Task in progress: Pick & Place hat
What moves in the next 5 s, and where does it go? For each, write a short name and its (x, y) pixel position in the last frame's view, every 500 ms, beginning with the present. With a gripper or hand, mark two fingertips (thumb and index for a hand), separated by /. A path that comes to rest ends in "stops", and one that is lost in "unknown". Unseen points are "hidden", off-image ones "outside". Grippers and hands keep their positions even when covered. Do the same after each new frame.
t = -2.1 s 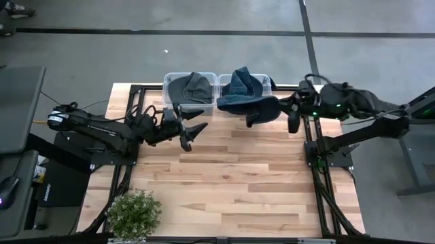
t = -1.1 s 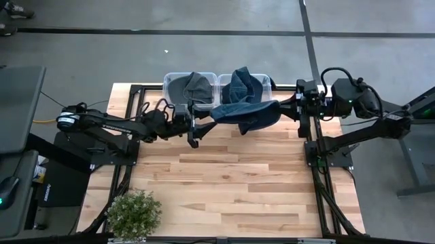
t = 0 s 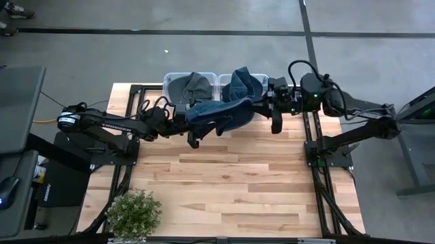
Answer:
blue denim cap: (222, 115) (221, 115) (219, 115) (218, 115) (218, 111) (225, 92) (241, 73) (249, 65) stops
robot's left gripper: (219, 111)/(219, 123) (218, 112)/(218, 114) (218, 112)/(218, 113) (218, 111)/(218, 111) (217, 104)/(217, 104) (225, 87)/(225, 87) (243, 66)/(243, 66) (251, 58)/(251, 58) (252, 60)/(252, 60) stops
robot's right gripper: (246, 106)/(246, 106) (245, 107)/(245, 106) (245, 107)/(245, 106) (251, 105)/(251, 101) (280, 86)/(280, 80) (279, 94)/(281, 87) (270, 86)/(272, 78) (265, 85)/(267, 77) (253, 81)/(256, 68) (253, 68)/(260, 56) (255, 66)/(256, 65)

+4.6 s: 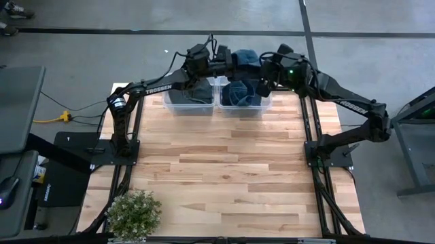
blue denim cap: (248, 65) (248, 66) (248, 66) (253, 61) (255, 62) (251, 69) (248, 75) (249, 77) (249, 78) (248, 83) (246, 87)
robot's left gripper: (253, 64)/(253, 64) (253, 63)/(253, 63) (252, 61)/(253, 62) (249, 55)/(253, 61) (226, 26)/(232, 32) (219, 33)/(221, 38) (222, 44)/(223, 49) (228, 51)/(229, 56) stops
robot's right gripper: (254, 69)/(260, 58) (255, 66)/(256, 65) (257, 65)/(258, 64) (264, 58)/(265, 57) (263, 60)/(263, 58) (253, 69)/(254, 68) (251, 74)/(251, 74) (252, 76)/(252, 76) (253, 76)/(253, 76) (251, 81)/(251, 81) (253, 84)/(253, 84)

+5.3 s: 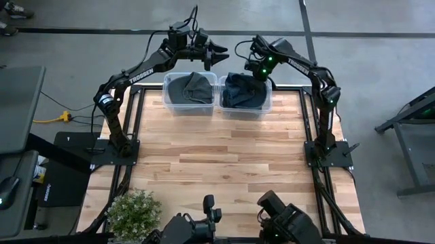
hand on the left: outside outside outside outside (207, 236)/(202, 228) (205, 233)/(199, 226) (202, 230)/(196, 223) (198, 232)/(194, 225) (192, 237)/(190, 230) outside outside
robot's left gripper: (228, 50)/(229, 55) (227, 49)/(229, 54) (228, 50)/(229, 55) (227, 47)/(229, 52) (219, 42)/(223, 47) (215, 39)/(220, 44) (215, 39)/(220, 44) (215, 39)/(220, 44) (215, 44)/(218, 49) (214, 57)/(215, 62) (204, 73)/(204, 79)
robot's right gripper: (249, 89)/(249, 88) (251, 92)/(252, 89) (252, 87)/(255, 83) (252, 67)/(253, 65) (242, 71)/(243, 71) (240, 85)/(240, 85) (240, 95)/(240, 95) (241, 89)/(241, 89) (243, 85)/(243, 85) (248, 74)/(248, 74) (257, 85)/(257, 85)

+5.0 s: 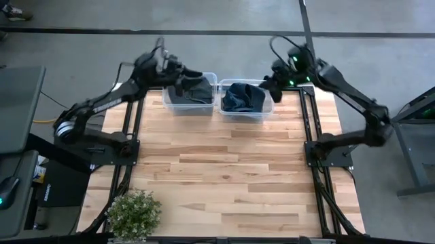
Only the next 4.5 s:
robot's left gripper: (204, 73)/(204, 79) (189, 89)/(189, 92) (176, 104)/(175, 106) (161, 103)/(159, 108) (157, 105)/(155, 109) (158, 105)/(156, 109) (160, 107)/(158, 112) (165, 111)/(167, 115) stops
robot's right gripper: (257, 85)/(257, 85) (277, 105)/(277, 105) (288, 119)/(288, 119) (289, 123)/(289, 123) (292, 124)/(292, 124) (289, 114)/(289, 114) (280, 123)/(280, 123) (274, 131)/(274, 131) (274, 134)/(274, 133) (276, 121)/(276, 120)

